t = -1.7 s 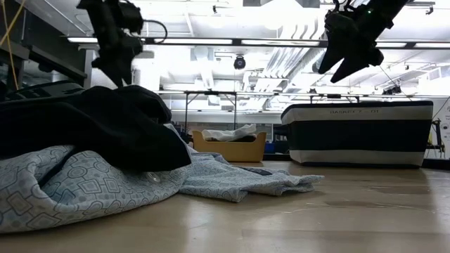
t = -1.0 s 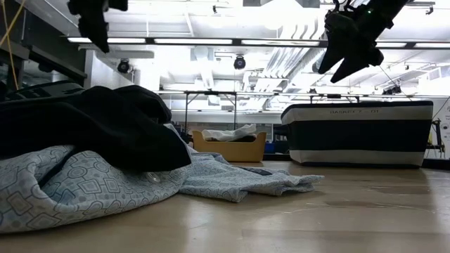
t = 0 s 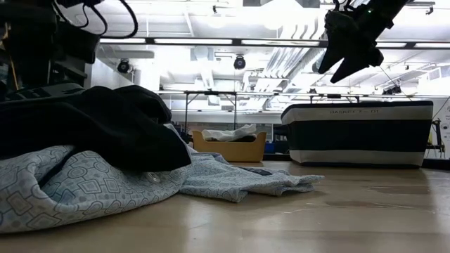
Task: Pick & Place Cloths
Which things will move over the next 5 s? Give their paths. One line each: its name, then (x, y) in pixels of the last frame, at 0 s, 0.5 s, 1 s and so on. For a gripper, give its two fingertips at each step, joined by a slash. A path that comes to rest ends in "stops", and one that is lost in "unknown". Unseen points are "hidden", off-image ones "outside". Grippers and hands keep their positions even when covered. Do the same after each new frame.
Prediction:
black garment with white tag: hidden hidden hidden hidden hidden hidden (80, 79) (120, 63) (118, 61) (115, 66) (112, 70)
robot's left gripper: (48, 93)/(44, 81) (47, 113)/(45, 104) (51, 110)/(48, 99) (36, 131)/(27, 125) (33, 140)/(28, 139) (52, 111)/(52, 111) (104, 32)/(104, 32) outside outside outside outside

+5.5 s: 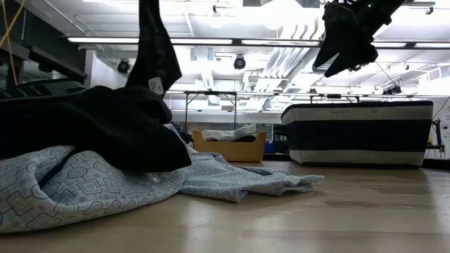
black garment with white tag: (149, 74) (135, 95) hidden hidden hidden hidden hidden hidden hidden hidden hidden
robot's left gripper: outside (134, 12)/(134, 12) (122, 54)/(122, 54) (129, 91)/(129, 91) (120, 115)/(120, 115) (117, 123)/(118, 123) (116, 114)/(126, 115) (120, 93)/(133, 93) (133, 85)/(145, 85) (126, 102)/(138, 103) (116, 123)/(128, 124)

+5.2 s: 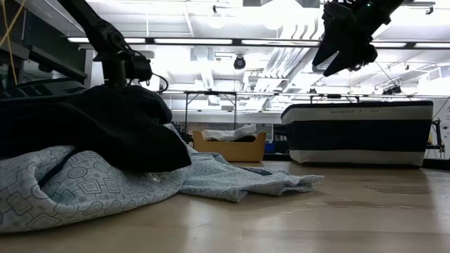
robot's left gripper: (114, 128)/(126, 129) (118, 118)/(130, 119) (119, 106)/(131, 107) (125, 81)/(135, 78) (130, 64)/(129, 53) (115, 78)/(100, 63) (101, 62)/(66, 42) (95, 67)/(49, 51) (95, 64)/(38, 45) (108, 73)/(56, 56) (103, 124)/(69, 117)

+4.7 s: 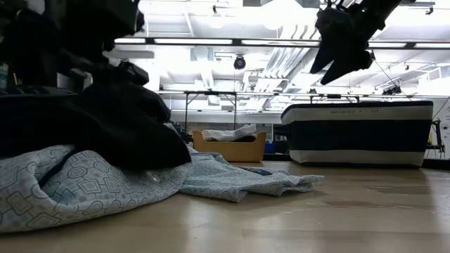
black shorts with lettered waistband: (88, 125) (99, 119) (140, 79) (149, 60) (126, 70) (122, 87) (123, 102) (121, 111) (121, 116) stops
light blue patterned garment: (130, 177) (137, 175) stops
robot's left gripper: (104, 99)/(55, 83) (103, 107)/(99, 106) (132, 21)/(131, 21) outside (120, 7)/(120, 8) (114, 45)/(115, 45) (123, 76)/(124, 76) (126, 99)/(127, 99) (120, 126)/(120, 126) (119, 131)/(119, 131) (120, 139)/(121, 139)
robot's right gripper: (312, 74)/(322, 84) (318, 69)/(324, 81) (323, 62)/(326, 76) (320, 58)/(324, 72) stops

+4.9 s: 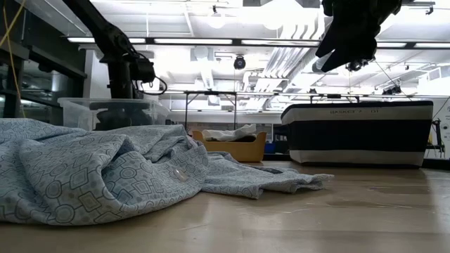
robot's left gripper: (120, 138)/(120, 138) (121, 139)/(122, 139) (118, 115)/(134, 114) (118, 99)/(135, 97) (123, 90)/(138, 88) (140, 84)/(141, 84) (145, 106)/(145, 106) (138, 110)/(138, 110) (132, 95)/(132, 95) (129, 78)/(139, 71) (127, 55)/(128, 41)

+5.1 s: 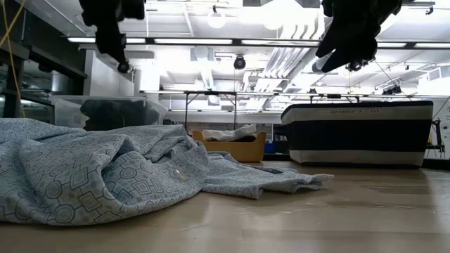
light blue patterned garment: (139, 172) (139, 172) (139, 172) (144, 173) (151, 171) (177, 145) (221, 101) (229, 84) (228, 84) stops
robot's left gripper: (125, 49)/(122, 32) (112, 46)/(92, 29) (130, 86)/(103, 74) (139, 144)/(98, 139) (151, 156)/(124, 159) (157, 136)/(150, 137) (226, 42)/(224, 44) (235, 16)/(235, 19) stops
robot's right gripper: (318, 58)/(323, 72) (319, 58)/(324, 72) (319, 58)/(324, 72) (325, 81)/(330, 93) (319, 75)/(324, 89) (319, 72)/(323, 87) (305, 21)/(300, 42) outside/(295, 14) (293, 3)/(288, 16) (287, 8)/(285, 29) (277, 12)/(269, 40)

